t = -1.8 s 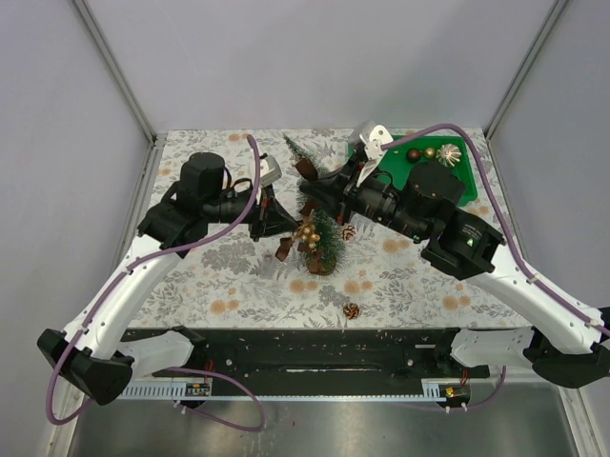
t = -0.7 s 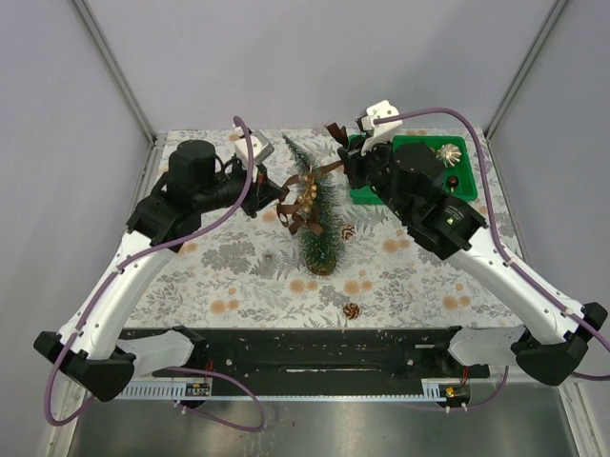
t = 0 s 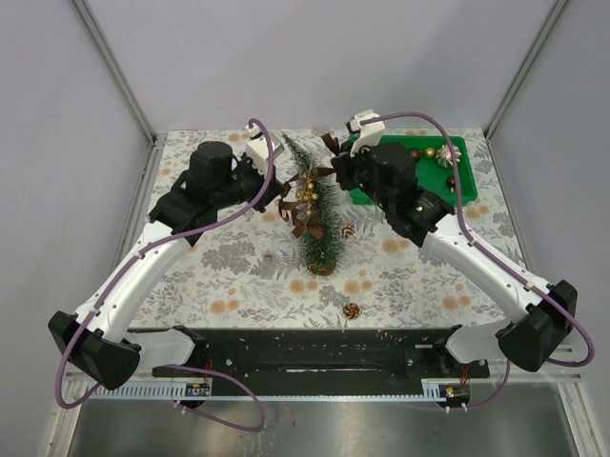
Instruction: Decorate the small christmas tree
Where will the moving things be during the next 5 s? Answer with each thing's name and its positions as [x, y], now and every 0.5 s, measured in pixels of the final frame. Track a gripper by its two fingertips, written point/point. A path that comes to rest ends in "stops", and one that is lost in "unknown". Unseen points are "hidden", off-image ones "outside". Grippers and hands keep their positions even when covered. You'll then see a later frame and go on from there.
brown ribbon garland with gold berries: [307, 193] [305, 202] [310, 204] [314, 206] stops
large ribbed gold bauble: [448, 155] [448, 155] [448, 155] [448, 155] [448, 155] [448, 155] [448, 155] [449, 155] [451, 155] [427, 149] [392, 142]
dark brown ball ornament: [414, 155] [414, 155] [414, 155] [414, 155] [414, 155] [414, 155] [414, 155] [419, 157] [425, 159] stops
robot's left gripper: [285, 187]/[285, 187] [286, 182]/[288, 184] [277, 178]/[294, 194] [258, 174]/[284, 197] [232, 170]/[264, 192] [229, 178]/[260, 197] [246, 193]/[272, 209] [256, 194]/[280, 210] [260, 196]/[283, 211] [260, 197]/[283, 212] [256, 192]/[280, 206]
robot's right gripper: [333, 160]/[334, 159] [325, 186]/[331, 184] [329, 191]/[348, 185] [342, 186]/[365, 180] [374, 157]/[404, 154] [448, 141]/[474, 157] [444, 136]/[468, 151] [441, 156]/[465, 169] [442, 156]/[462, 169] [441, 159]/[461, 171] [420, 111]/[439, 124]

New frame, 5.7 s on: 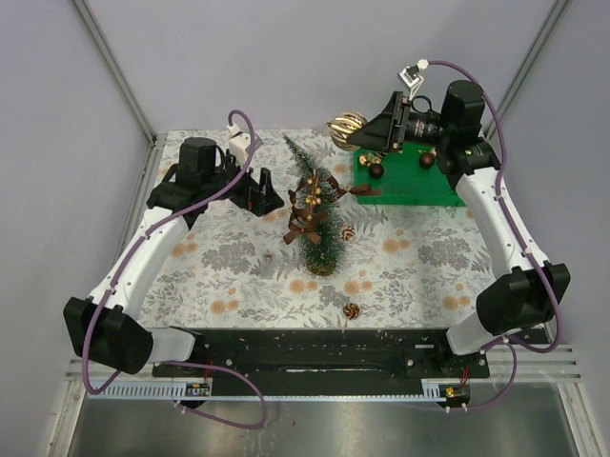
large ribbed gold bauble: [348, 131] [320, 124] [313, 131] [309, 123] [303, 121] [297, 124] [298, 121] [298, 120] [297, 125] [298, 127] [303, 135]
robot's left gripper: [261, 188]/[283, 202] [258, 185]/[281, 199] [251, 180]/[275, 191] [252, 178]/[276, 188] [253, 177]/[277, 187] [253, 178]/[277, 188] [254, 181]/[277, 190] [256, 179]/[279, 187] [263, 172]/[287, 178] stops
robot's right gripper: [347, 140]/[351, 143] [315, 136]/[327, 130] [306, 151]/[325, 142] [305, 141]/[325, 130] [295, 138]/[314, 127] [292, 141]/[310, 129] [294, 140]/[312, 127] [294, 140]/[311, 127] [292, 143]/[311, 132] [293, 144]/[312, 133] [295, 148]/[314, 137]

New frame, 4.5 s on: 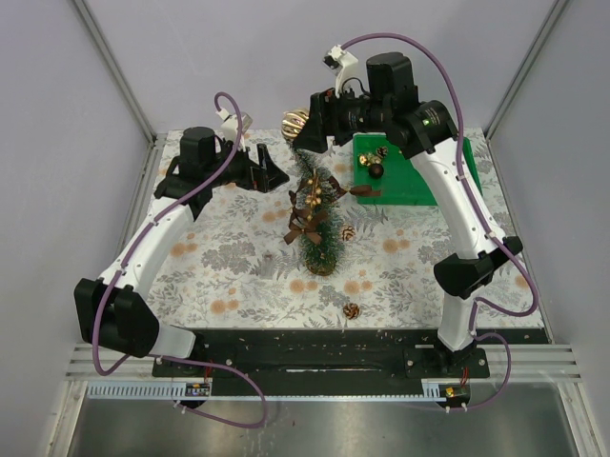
large ribbed gold bauble: [298, 127] [303, 135] [308, 144] [316, 134] [313, 122] [309, 123] [310, 129] [311, 133] [312, 134] [314, 139] [317, 143]
robot's left gripper: [265, 170]/[288, 177] [265, 171]/[288, 177] [265, 172]/[288, 177] [265, 172]/[288, 177] [270, 169]/[293, 174] [274, 164]/[297, 170] [282, 165]/[304, 171] stops
robot's right gripper: [294, 144]/[313, 132] [295, 150]/[315, 139] [302, 159]/[321, 148] [313, 158]/[332, 147] [305, 131]/[319, 122] [304, 143]/[318, 137] [305, 147]/[320, 142] [307, 149]/[323, 143] [308, 150]/[324, 144] [309, 153]/[325, 146] [313, 158]/[330, 151]

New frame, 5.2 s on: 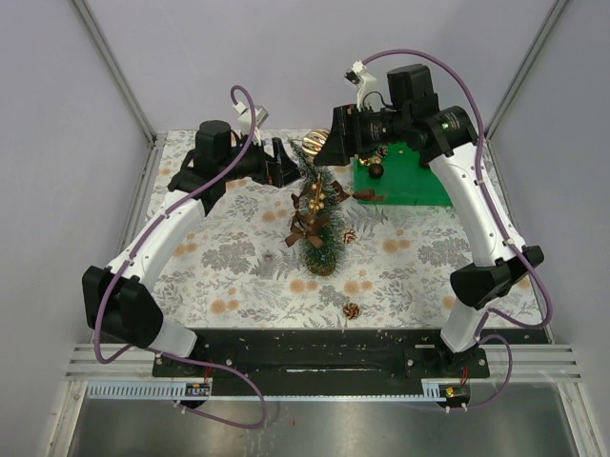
brown ribbon garland with gold berries: [320, 209] [321, 209] [322, 210] [322, 207] [323, 200] [321, 201] [318, 202] stops
large ribbed gold bauble: [318, 146] [322, 146] [325, 146] [319, 145] [309, 140] [302, 146] [292, 154] stops
robot's left gripper: [283, 166]/[305, 172] [283, 167]/[305, 174] [284, 168]/[305, 174] [285, 168]/[306, 175] [287, 170]/[308, 176] [290, 175]/[311, 182] [283, 180]/[305, 189] [277, 179]/[299, 188] [276, 178]/[298, 188] [269, 171]/[292, 180] [241, 173]/[267, 190]
robot's right gripper: [314, 162]/[331, 155] [319, 168]/[337, 160] [319, 166]/[341, 157] [328, 173]/[352, 163] [344, 176]/[372, 164] [343, 175]/[371, 163] [343, 178]/[370, 166] [344, 180]/[371, 167] [344, 179]/[372, 166] [345, 180]/[373, 167] [362, 180]/[394, 170]

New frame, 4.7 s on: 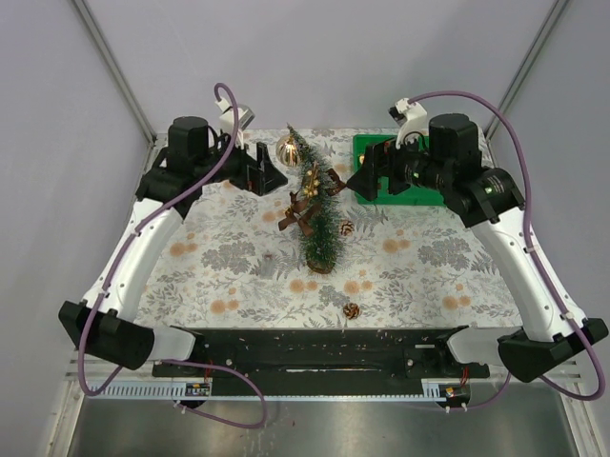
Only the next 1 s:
robot's left gripper: [262, 167]/[286, 179] [221, 184]/[250, 202] [197, 197]/[231, 213]
robot's right gripper: [349, 182]/[377, 170] [378, 180]/[413, 176] [392, 205]/[426, 208]

